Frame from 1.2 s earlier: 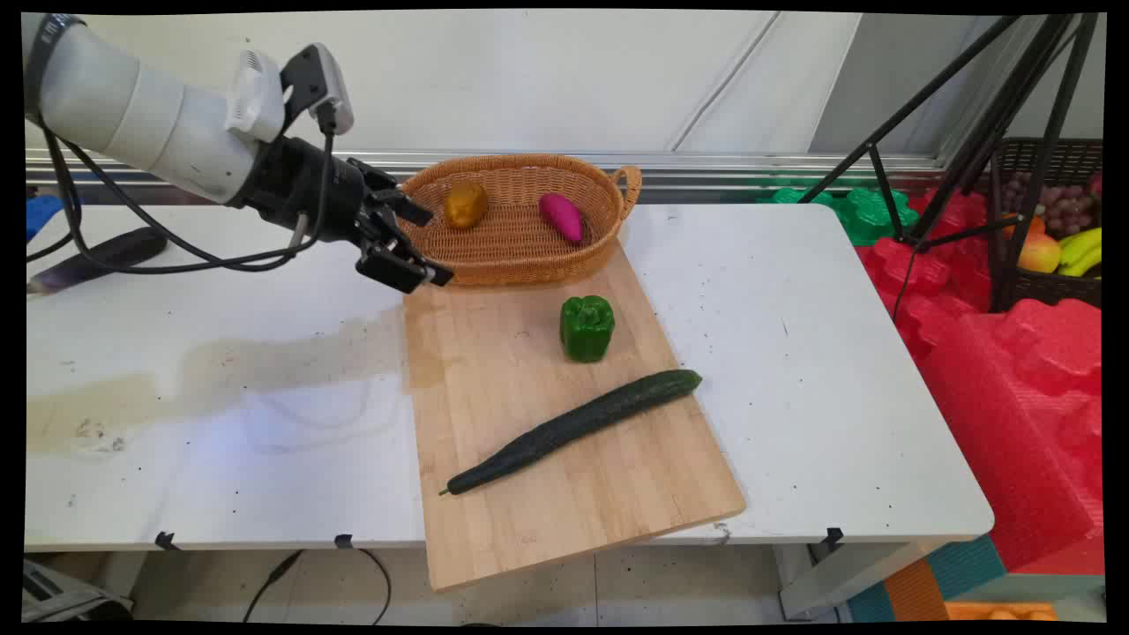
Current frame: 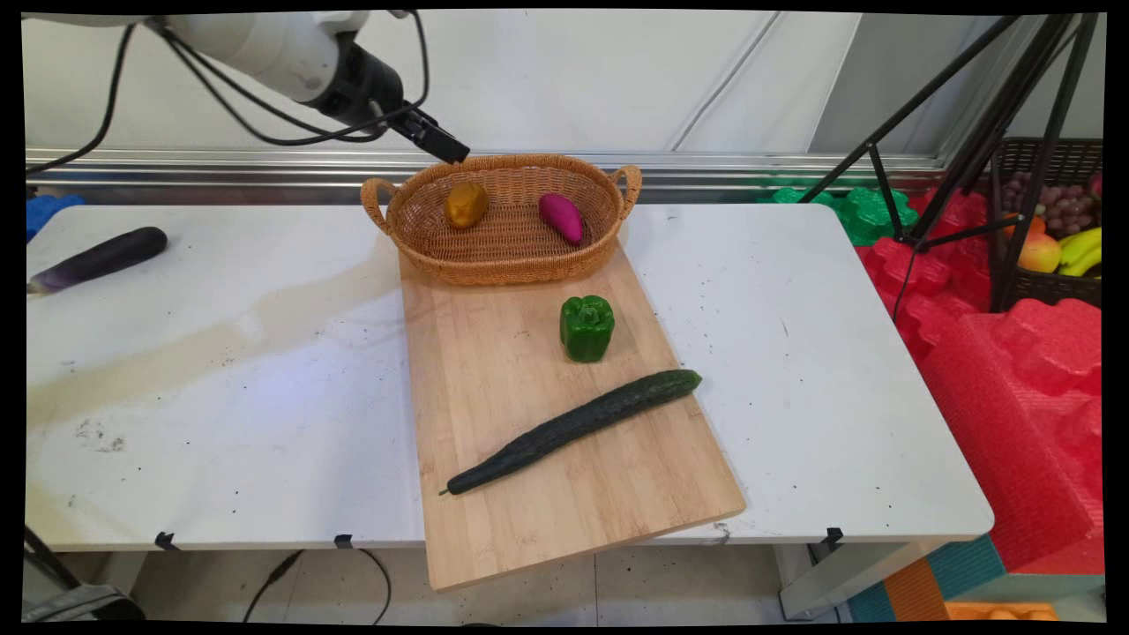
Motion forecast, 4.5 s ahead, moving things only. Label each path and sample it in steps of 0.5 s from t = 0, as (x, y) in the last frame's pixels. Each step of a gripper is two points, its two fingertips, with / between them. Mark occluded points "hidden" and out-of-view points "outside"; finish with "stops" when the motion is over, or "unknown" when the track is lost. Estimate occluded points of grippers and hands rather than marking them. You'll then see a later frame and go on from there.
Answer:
brown potato: (466, 205) (466, 205) (466, 205) (466, 205) (466, 202) (470, 188) (481, 153) (478, 168) (478, 232) (487, 289)
black robot gripper: (464, 157)/(452, 145) (470, 171)/(453, 151) (481, 194)/(458, 169) (488, 207)/(460, 183) (486, 209)/(458, 190) (485, 196)/(460, 179) (493, 167)/(474, 147) (483, 193)/(471, 168) (479, 260)/(467, 234) (485, 314)/(473, 288)

